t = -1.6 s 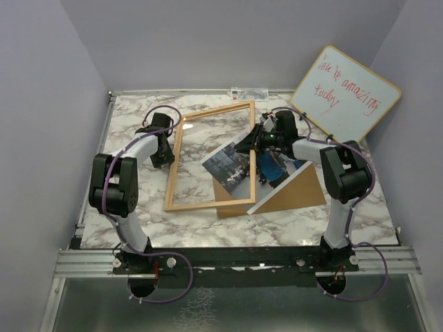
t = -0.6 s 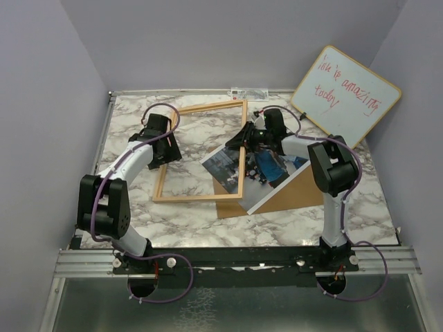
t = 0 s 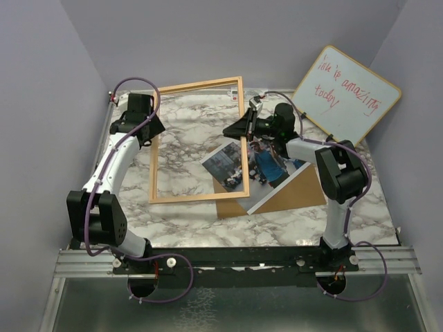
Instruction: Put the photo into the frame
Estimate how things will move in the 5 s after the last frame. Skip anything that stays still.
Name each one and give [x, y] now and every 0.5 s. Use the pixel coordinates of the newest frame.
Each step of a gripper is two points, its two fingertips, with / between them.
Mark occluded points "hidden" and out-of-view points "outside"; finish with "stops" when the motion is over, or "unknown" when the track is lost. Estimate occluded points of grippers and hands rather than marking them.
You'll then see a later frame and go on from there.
wooden picture frame: [199, 142] [227, 145] [256, 148] [263, 156] [264, 158] [265, 159] [267, 159] [269, 160] [276, 163] stops
clear plastic sheet: [199, 142] [227, 145] [256, 148] [263, 156] [264, 158] [265, 159] [267, 159] [269, 160] [273, 162] stops
robot's left gripper: [134, 142]/[155, 130] [136, 147]/[155, 135] [159, 165]/[174, 156] [161, 167]/[175, 159] [160, 168]/[175, 160] [161, 185]/[174, 178] [161, 191]/[174, 184] [161, 191]/[174, 184] [159, 186]/[171, 179] [175, 168]/[183, 164] [176, 168]/[182, 165]
robot's right gripper: [224, 132]/[224, 134] [247, 126]/[248, 127] [285, 146]/[287, 148] [294, 158]/[303, 163] [294, 142]/[311, 150] [216, 153]/[229, 155] [197, 165]/[210, 163] [206, 163]/[223, 162] [213, 167]/[231, 166] [221, 151]/[238, 152] [238, 155]/[242, 155]

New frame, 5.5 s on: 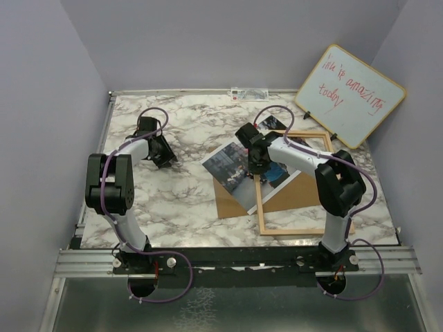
clear plastic sheet: [273, 162] [273, 162] [273, 162] [273, 162] [273, 162] [273, 162] [266, 161] [260, 160] [248, 154] [236, 139] [233, 119]
robot's left gripper: [170, 165]/[175, 161] [166, 164]/[172, 159] [165, 165]/[171, 161] [165, 166]/[172, 161] [173, 168]/[180, 164] [173, 169]/[180, 165] [173, 169]/[179, 165] [173, 169]/[179, 165] [168, 170]/[179, 163] [146, 168]/[165, 156] [182, 171]/[197, 162]
robot's right gripper: [257, 172]/[259, 172] [251, 171]/[264, 172] [237, 167]/[251, 169] [237, 172]/[252, 175] [234, 169]/[249, 175] [224, 164]/[239, 172] [224, 143]/[234, 153] [227, 145]/[230, 148] [228, 141]/[228, 141] [231, 122]/[231, 122] [240, 94]/[240, 94]

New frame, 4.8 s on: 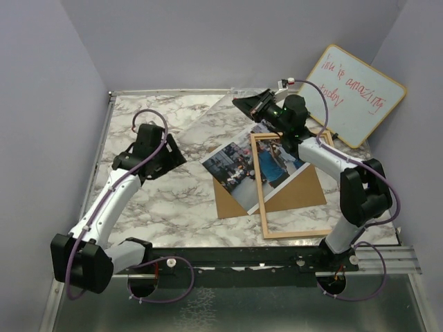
wooden picture frame: [301, 183] [301, 183] [301, 183] [301, 183] [298, 184] [266, 177] [234, 169] [221, 168] [215, 168] stops
clear plastic sheet: [230, 128] [237, 106] [250, 98] [254, 97] [253, 98] [246, 100] [239, 105] [230, 116] [219, 126] [216, 135] [214, 165]
brown backing board: [265, 176] [265, 176] [265, 176] [265, 176] [265, 176] [260, 175] [254, 174] stops
robot's left gripper: [167, 169]/[184, 159] [204, 184]/[218, 177] [249, 181]/[260, 177] [253, 183]/[267, 180] [255, 184]/[256, 184] [219, 180]/[219, 180] [190, 169]/[191, 169] [176, 169]/[186, 166] [153, 171]/[171, 163] [120, 183]/[132, 174] [128, 171]/[140, 161]
robot's right gripper: [235, 101]/[235, 101] [249, 84]/[249, 84] [262, 80]/[262, 80] [266, 80]/[266, 80] [267, 81]/[267, 81] [261, 80]/[261, 80] [250, 87]/[250, 87] [244, 104]/[244, 104] [228, 107]/[228, 107] [225, 117]/[225, 117] [233, 164]/[233, 164]

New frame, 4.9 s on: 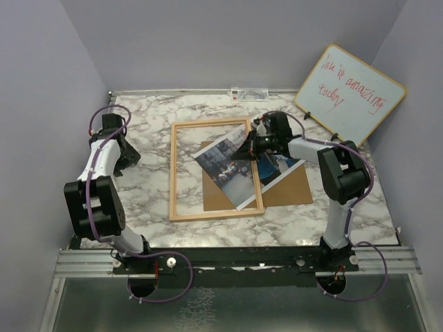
robot's left gripper: [122, 174]/[134, 164] [150, 164]/[160, 154] [164, 166]/[172, 159] [166, 165]/[172, 160] [166, 164]/[172, 159] [167, 163]/[172, 159] [169, 161]/[171, 159] stops
robot's right gripper: [232, 158]/[232, 158] [234, 167]/[234, 167] [236, 173]/[236, 173] [236, 169]/[236, 169] [230, 157]/[237, 164] [232, 160]/[232, 160] [232, 154]/[232, 154] [229, 150]/[229, 150] [225, 150]/[225, 150] [223, 150]/[223, 150] [222, 150]/[222, 150]

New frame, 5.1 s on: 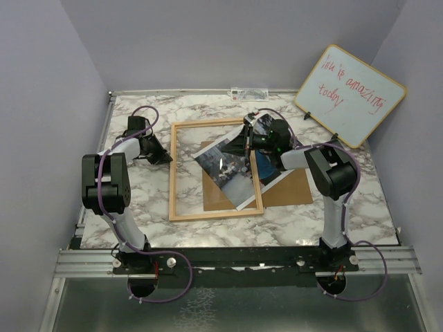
robot's right gripper: [221, 151]/[221, 151] [220, 151]/[220, 151] [221, 156]/[221, 156] [224, 158]/[224, 159] [226, 158]/[227, 160] [227, 158]/[229, 160] [229, 159]/[231, 162] [226, 157]/[233, 163] [229, 160]/[240, 167] [236, 160]/[248, 166] [246, 158]/[253, 161]

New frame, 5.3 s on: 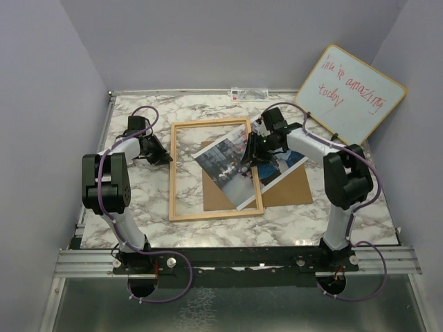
printed street photo: [252, 158] [252, 158] [252, 158] [252, 158] [251, 159] [249, 160] [249, 160] [249, 160] [255, 150] [273, 128] [284, 115]
robot's left gripper: [168, 161]/[171, 159] [164, 160]/[169, 156] [174, 139]/[182, 135] [245, 136]/[254, 135] [263, 152]/[272, 152] [264, 152]/[271, 152] [265, 153]/[270, 153] [263, 152]/[267, 153] [239, 116]/[247, 115] [217, 111]/[232, 109] [247, 100]/[272, 105]
robot's right gripper: [243, 163]/[251, 165] [253, 153]/[263, 157] [292, 156]/[302, 165] [301, 151]/[309, 162] [292, 145]/[298, 154] [290, 144]/[295, 153] [289, 140]/[292, 145] [277, 151]/[277, 152] [281, 130]/[281, 130] [296, 96]/[296, 96] [294, 87]/[294, 87]

